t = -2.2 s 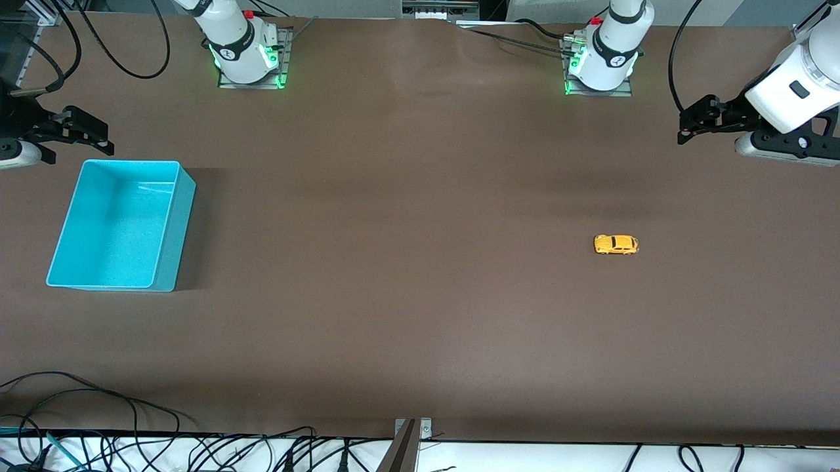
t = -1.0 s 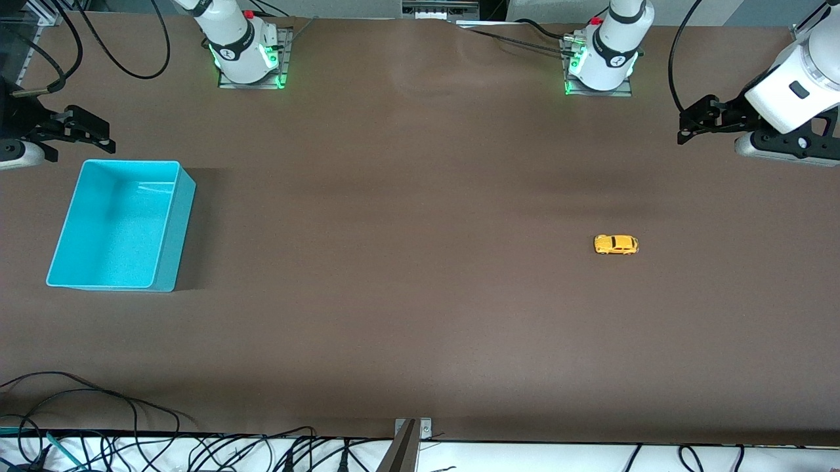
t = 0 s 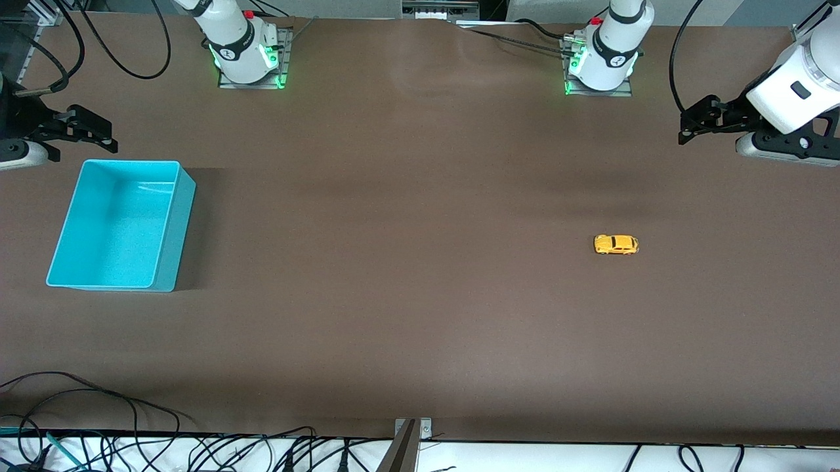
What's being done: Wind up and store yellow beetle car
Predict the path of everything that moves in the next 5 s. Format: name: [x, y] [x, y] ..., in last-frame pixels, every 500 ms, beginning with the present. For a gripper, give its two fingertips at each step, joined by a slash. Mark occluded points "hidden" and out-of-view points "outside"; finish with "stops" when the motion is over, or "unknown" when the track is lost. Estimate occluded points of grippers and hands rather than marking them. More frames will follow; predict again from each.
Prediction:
robot's left gripper: [683, 139]/[735, 146] [688, 141]/[740, 147] [688, 141]/[740, 147] [688, 141]/[740, 147] [688, 141]/[740, 147] [688, 141]/[740, 147] [688, 141]/[740, 147] [687, 137]/[738, 143] [687, 134]/[739, 145] [687, 169]/[732, 195] [658, 195]/[689, 228]

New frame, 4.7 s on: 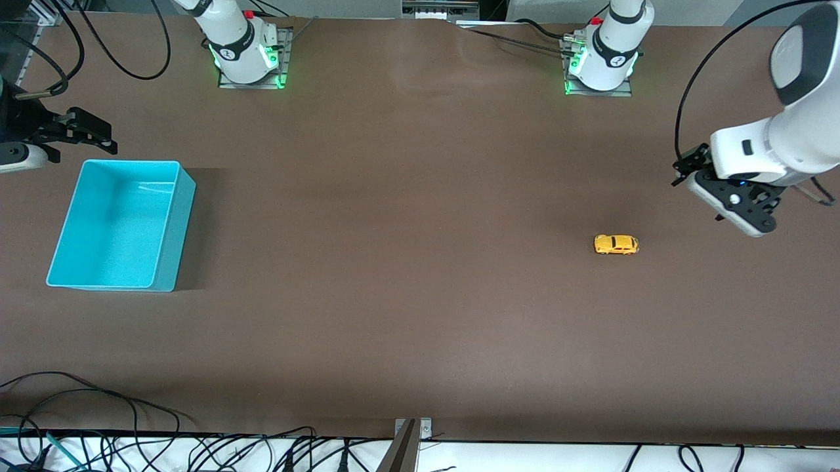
yellow beetle toy car: [616, 244] [616, 244] [616, 244] [616, 244] [615, 244] [615, 244] [629, 245] [665, 248] [709, 253] [715, 253] [701, 253]
robot's left gripper: [677, 182]/[717, 214] [647, 200]/[674, 234] [631, 221]/[644, 254] [625, 227]/[631, 260] [620, 234]/[623, 253] [618, 236]/[619, 251] [626, 236]/[627, 252] [672, 242]/[673, 257] [715, 246]/[718, 261] stops
robot's right gripper: [58, 152]/[110, 145] [54, 152]/[107, 145] [59, 152]/[111, 144] [70, 152]/[122, 143] [72, 150]/[124, 141] [65, 146]/[116, 138] [73, 140]/[123, 131] stops

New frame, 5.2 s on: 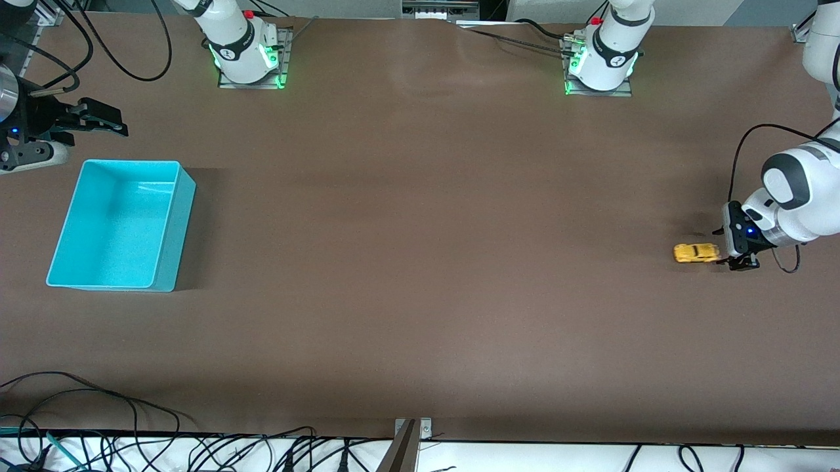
yellow beetle toy car: [697, 253] [556, 250] [328, 239] [215, 235] [222, 236] stops
robot's left gripper: [716, 237]/[720, 262] [722, 221]/[725, 258] [729, 207]/[735, 247] [727, 199]/[739, 240] [713, 185]/[741, 222] [672, 165]/[717, 192] [698, 152]/[750, 165] [689, 146]/[740, 158] stops
robot's right gripper: [72, 136]/[121, 127] [71, 135]/[120, 127] [70, 135]/[119, 127] [70, 135]/[119, 127] [71, 135]/[120, 127] [76, 138]/[125, 129] [121, 180]/[165, 166] [154, 198]/[190, 175] [165, 208]/[194, 179] [178, 220]/[200, 189] [189, 233]/[206, 202]

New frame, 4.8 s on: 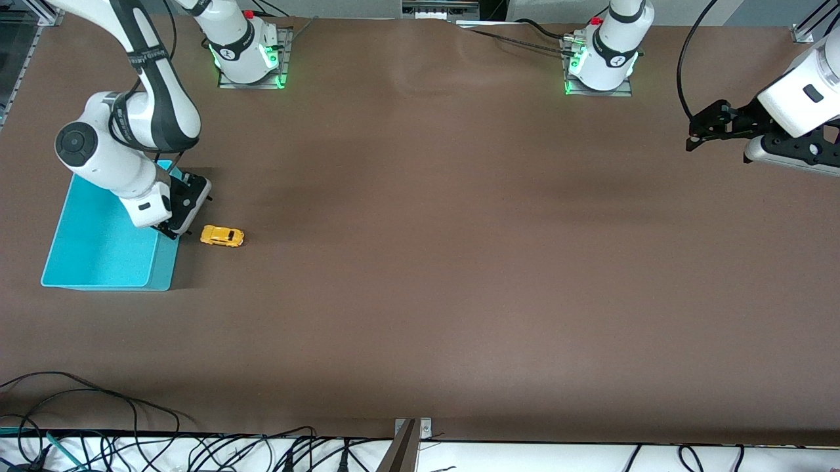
yellow beetle toy car: [222, 236] [222, 236] [222, 236] [222, 236] [222, 236] [221, 234] [208, 226] [172, 210] [135, 193] [116, 186] [120, 194]
robot's right gripper: [185, 229]/[204, 198] [195, 233]/[212, 203] [208, 231]/[223, 202] [213, 237]/[225, 207] [218, 241]/[229, 212] [220, 241]/[227, 220] [212, 230]/[217, 214] [185, 201]/[186, 183] [139, 191]/[136, 174] [117, 186]/[109, 171] [127, 197]/[119, 185]

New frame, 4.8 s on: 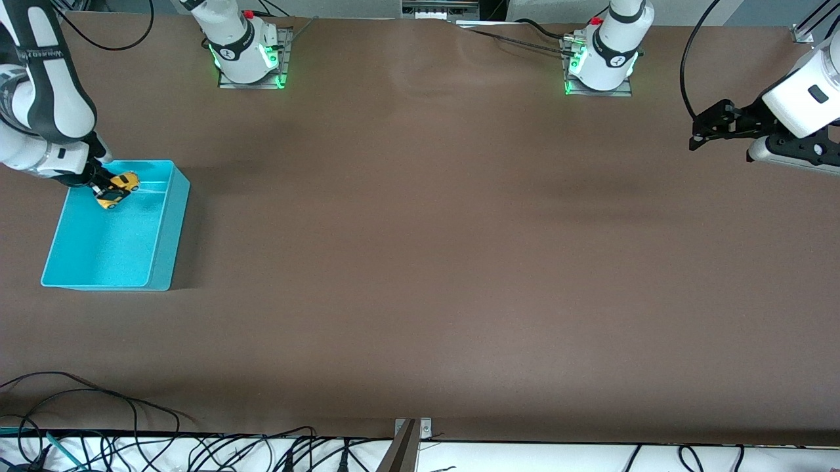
yellow beetle toy car: [118, 190] [123, 198] [127, 206] stops
robot's right gripper: [124, 191]/[115, 178] [127, 202]/[119, 189] [128, 205]/[118, 187] [123, 208]/[111, 183] [108, 201]/[99, 172] [104, 199]/[105, 163] [116, 185]/[134, 147] [102, 176]/[139, 145] [115, 154]/[162, 136] [87, 146]/[140, 137] [82, 150]/[134, 145]

